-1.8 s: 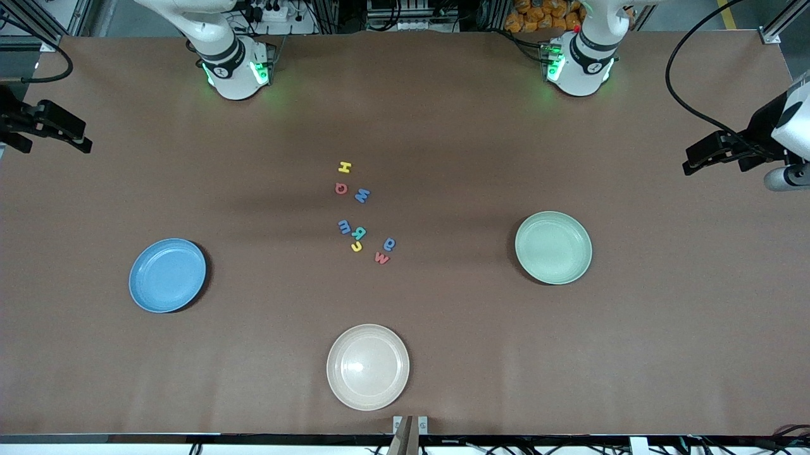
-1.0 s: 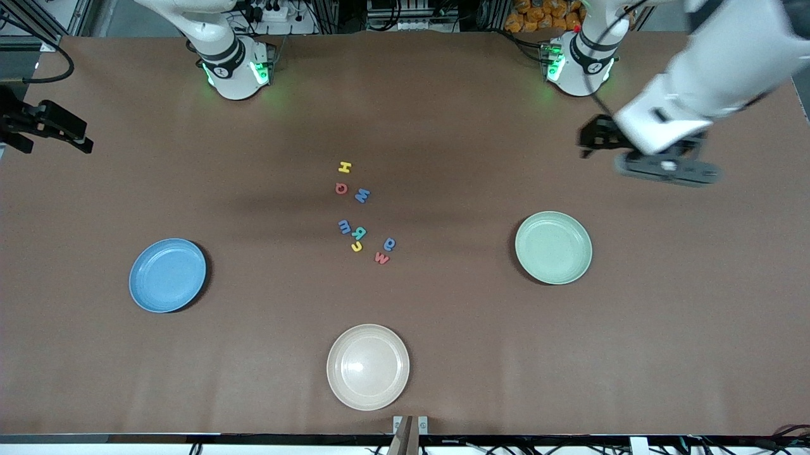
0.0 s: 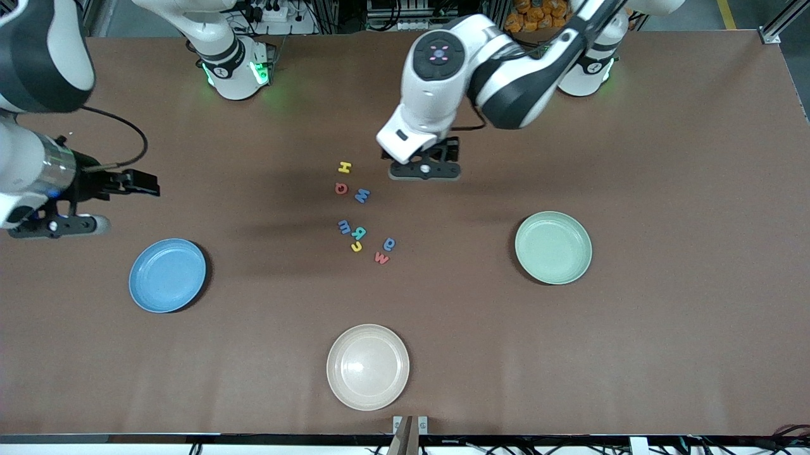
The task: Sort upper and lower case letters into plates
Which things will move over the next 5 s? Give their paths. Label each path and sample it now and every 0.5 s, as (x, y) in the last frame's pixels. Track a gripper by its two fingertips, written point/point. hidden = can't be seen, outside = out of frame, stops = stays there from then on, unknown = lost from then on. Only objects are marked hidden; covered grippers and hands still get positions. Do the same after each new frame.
robot's left gripper: (396, 164)/(437, 165) (362, 183)/(398, 178) (349, 175)/(382, 168) (336, 168)/(369, 170) (336, 159)/(366, 164) (326, 161)/(356, 170) (330, 168)/(359, 176) (331, 161)/(359, 169) (333, 159)/(361, 165) (337, 172)/(366, 176) (336, 171)/(365, 176)
robot's right gripper: (111, 195)/(157, 191) (144, 218)/(189, 212) (174, 246)/(214, 247) (175, 265)/(214, 267) (183, 276)/(218, 280) stops

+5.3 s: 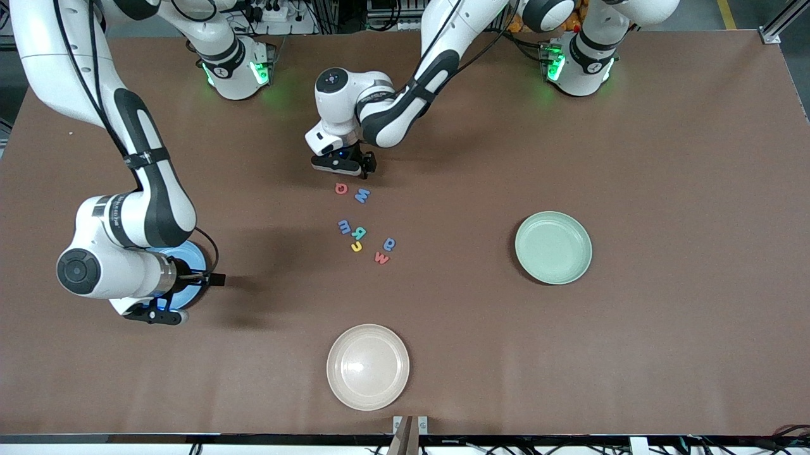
robot's left gripper: (335, 171)/(364, 176) (337, 170)/(362, 174) (337, 165)/(361, 168) (343, 165)/(358, 166) (343, 165)/(358, 166) (344, 166)/(358, 168) (346, 167)/(356, 169) (347, 169)/(357, 171) (367, 178)/(377, 181) (430, 197)/(440, 202) (526, 226)/(536, 234)
robot's right gripper: (188, 275)/(222, 279) (189, 275)/(223, 279) (189, 275)/(223, 279) (189, 275)/(223, 279) (189, 275)/(223, 279) (189, 275)/(223, 279) (189, 275)/(223, 279) (190, 274)/(224, 278) (201, 276)/(235, 279) (270, 267)/(305, 262) (318, 239)/(349, 228)

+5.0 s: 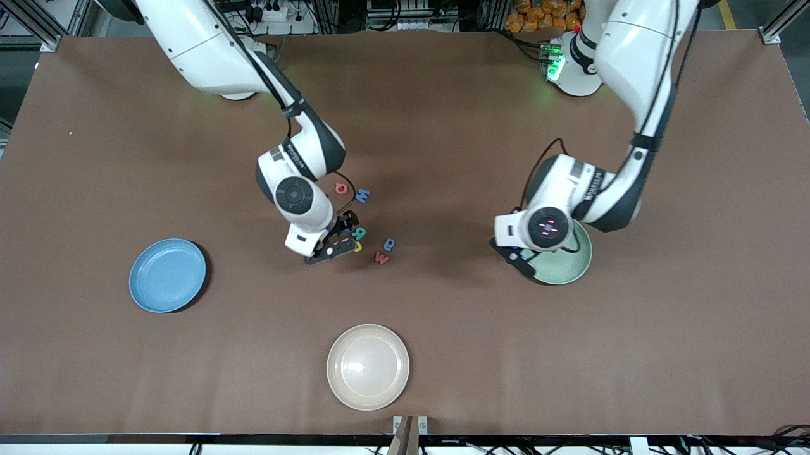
yellow letter u: (357, 246) (357, 246) (357, 246) (357, 246) (357, 247) (344, 254) (279, 272) (203, 284) (166, 289) stops
robot's left gripper: (524, 225)/(534, 233) (530, 226)/(544, 239) (515, 222)/(541, 244) (486, 228)/(516, 244) (479, 227)/(509, 242) (481, 234)/(511, 248) (480, 230)/(510, 245) (467, 237)/(497, 249) (396, 207)/(427, 204) (373, 191)/(395, 170) (362, 210)/(379, 186)
robot's right gripper: (317, 239)/(348, 228) (327, 233)/(358, 222) (335, 248)/(366, 239) (335, 248)/(366, 239) (344, 249)/(358, 245) (345, 253)/(354, 251) (255, 274)/(265, 274) (166, 280)/(178, 279) (142, 280)/(177, 278) (109, 275)/(147, 276) (107, 277)/(145, 279)

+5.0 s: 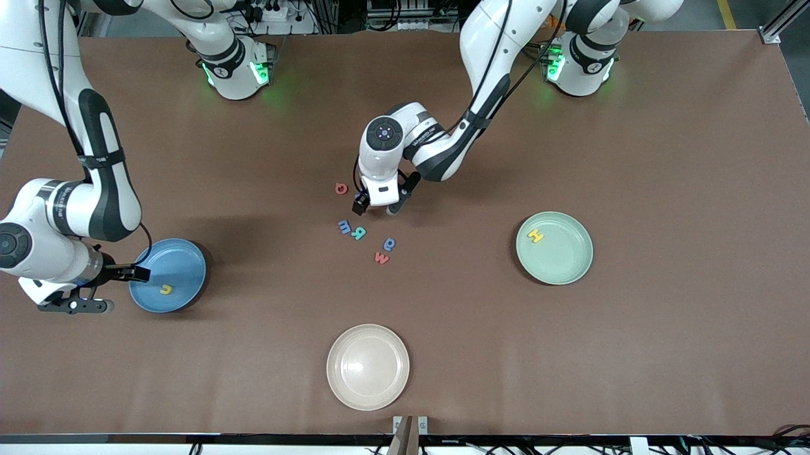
robot's left gripper: (362, 210)/(379, 186) (359, 208)/(377, 185) (357, 210)/(373, 186) (356, 208)/(370, 187) (355, 205)/(366, 190) (356, 204)/(364, 192) (385, 216)/(394, 205) (421, 213)/(434, 205) (494, 216)/(509, 213) (518, 215)/(533, 217) (543, 225)/(564, 234)
robot's right gripper: (107, 277)/(145, 279) (117, 275)/(155, 275) (130, 255)/(166, 256) (137, 252)/(172, 249) (141, 252)/(176, 249) (149, 252)/(183, 250) (183, 256)/(217, 249) (254, 251)/(285, 238) (298, 235)/(328, 221) (328, 220)/(356, 205) (326, 228)/(354, 214)

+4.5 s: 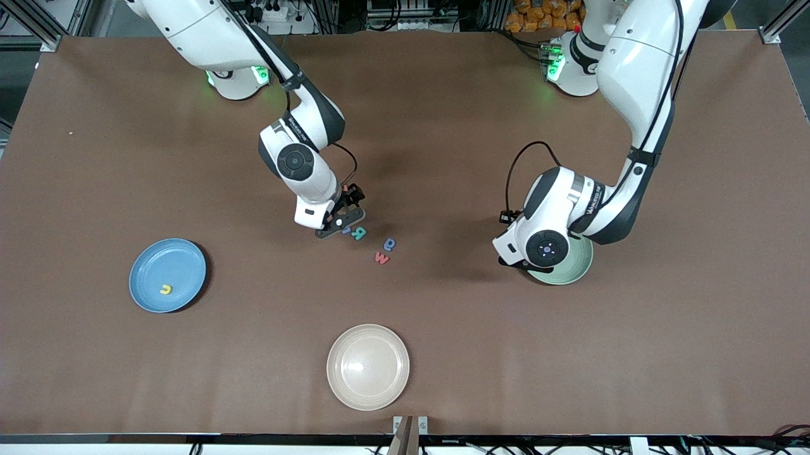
blue lowercase m: (344, 226) hidden hidden hidden hidden hidden hidden hidden hidden (175, 277) (175, 277)
robot's left gripper: (518, 215)/(533, 217) (543, 225)/(565, 234) (523, 220)/(555, 232) (491, 218)/(525, 225) (451, 224)/(484, 228) (431, 232)/(464, 235) (433, 236)/(466, 238) (407, 235)/(438, 234) (382, 230)/(408, 213) (368, 245)/(382, 218) (359, 254)/(360, 222)
robot's right gripper: (328, 220)/(356, 205) (326, 228)/(354, 214) (325, 230)/(354, 218) (322, 235)/(352, 223) (324, 235)/(351, 224) (334, 234)/(345, 230) (313, 252)/(322, 250) (232, 275)/(242, 273) (168, 278)/(179, 274) (147, 276)/(177, 264) (146, 275)/(181, 261)

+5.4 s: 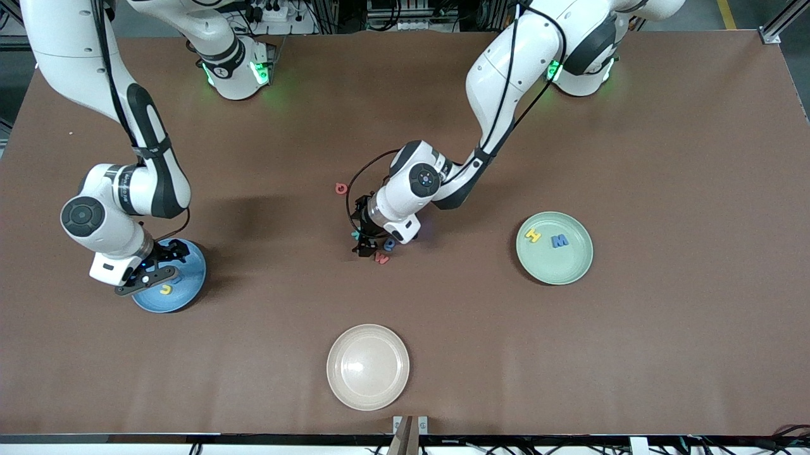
robot's left gripper: (354, 250)/(352, 220) (360, 250)/(357, 220) (358, 249)/(356, 220) (355, 243)/(356, 220) (355, 240)/(357, 222) (355, 239)/(357, 223) (358, 238)/(360, 223) (369, 238)/(371, 222) (374, 239)/(377, 223) (373, 239)/(376, 223) (369, 233)/(371, 222)

